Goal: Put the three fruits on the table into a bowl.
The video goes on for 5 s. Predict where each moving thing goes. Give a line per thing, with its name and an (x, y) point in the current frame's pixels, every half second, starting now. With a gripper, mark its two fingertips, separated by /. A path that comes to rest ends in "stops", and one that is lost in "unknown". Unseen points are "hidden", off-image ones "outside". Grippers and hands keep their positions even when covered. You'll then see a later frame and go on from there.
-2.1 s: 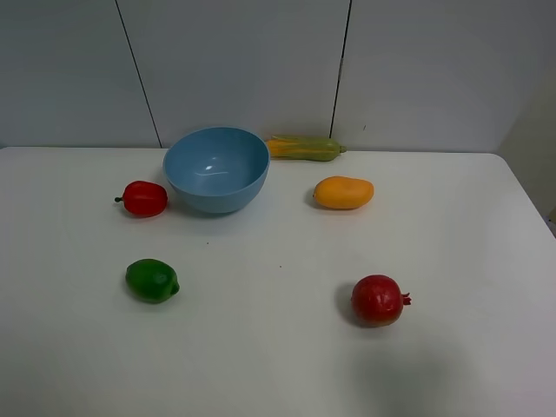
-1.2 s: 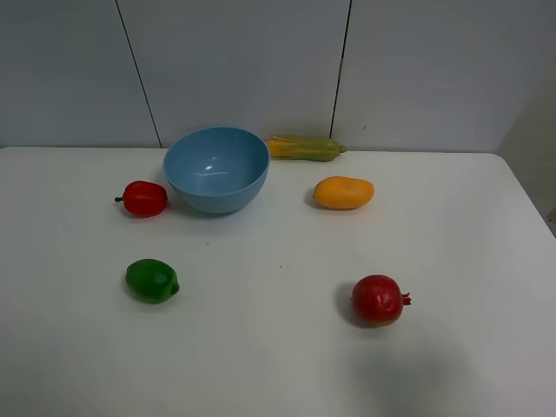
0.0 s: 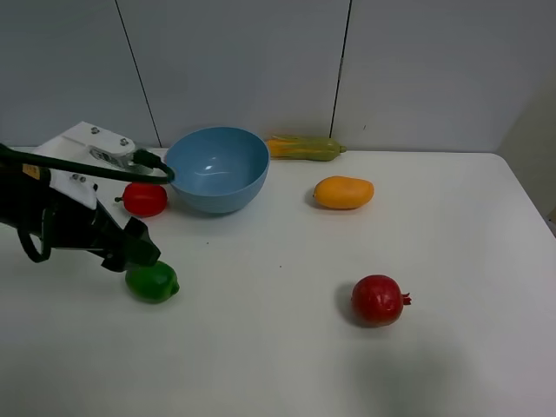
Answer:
green lime: (152, 281) (152, 281) (152, 281) (152, 281) (156, 269) (170, 221) (185, 173) (200, 139) (217, 161) (222, 175) (221, 172)
left gripper: (154, 262)/(143, 236) (164, 284)/(157, 258) (169, 302)/(165, 273) (161, 305)/(159, 269) (168, 297)/(164, 258) (188, 241)/(180, 211) (208, 186)/(195, 164) (226, 146)/(210, 131) (238, 160)/(223, 145) (239, 137)/(222, 124) (205, 94)/(191, 87)

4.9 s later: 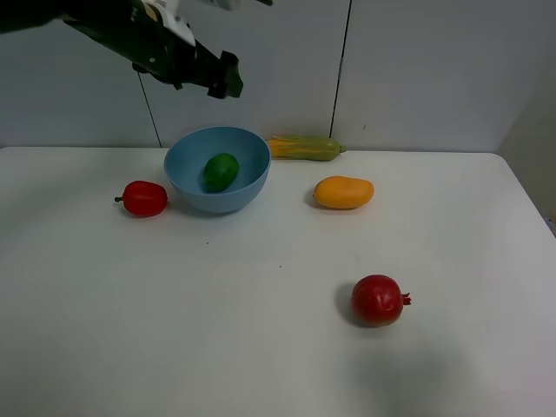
green lime: (221, 172) (222, 171) (233, 180) (223, 174) (227, 176) stops
left gripper: (235, 94)/(221, 87) (60, 97)/(43, 89) outside outside outside outside outside outside outside outside outside
right gripper: outside outside outside outside outside outside outside outside outside (482, 277)/(487, 261) (468, 305)/(466, 279)

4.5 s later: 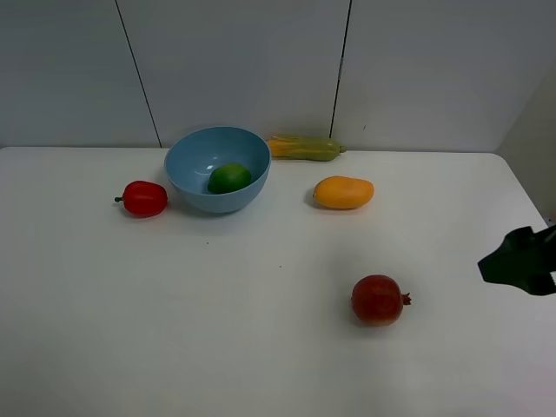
red pomegranate: (378, 301) (378, 301) (378, 301) (378, 301) (378, 301) (378, 301) (377, 304) (360, 261) (289, 136) (228, 114) (215, 143)
right gripper: (482, 275)/(488, 261) (468, 304)/(467, 278) (455, 333)/(446, 295) (431, 341)/(421, 297) (412, 344)/(404, 294) (395, 347)/(389, 291) (391, 348)/(385, 291) (358, 297)/(364, 251) (272, 162)/(290, 135) (210, 137)/(229, 114) (205, 160)/(219, 137)

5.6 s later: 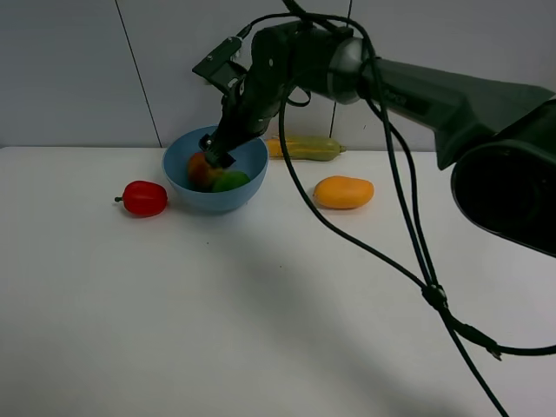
orange mango: (343, 193) (343, 193) (343, 193) (343, 193) (343, 193) (343, 193) (343, 193) (345, 191) (291, 129) (268, 126) (253, 138)
right gripper: (218, 165)/(222, 143) (274, 182)/(273, 157) (324, 187)/(323, 162) (369, 196)/(366, 169) (356, 217)/(354, 183) (348, 218)/(348, 183) (337, 217)/(343, 183) (337, 209)/(346, 180) (276, 146)/(295, 117) (246, 139)/(269, 112) (225, 144)/(249, 121)

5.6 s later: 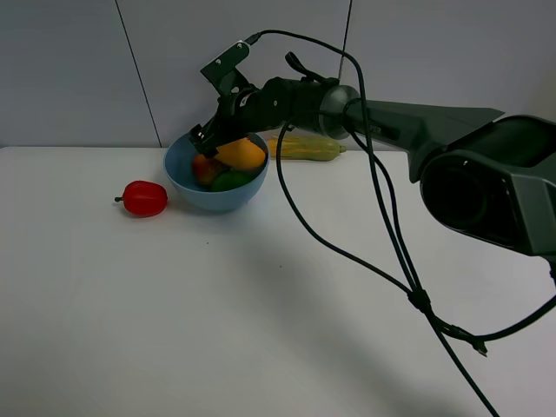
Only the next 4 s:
right gripper: (199, 151)/(226, 132) (206, 157)/(237, 139) (292, 101)/(318, 83) outside outside outside outside outside outside

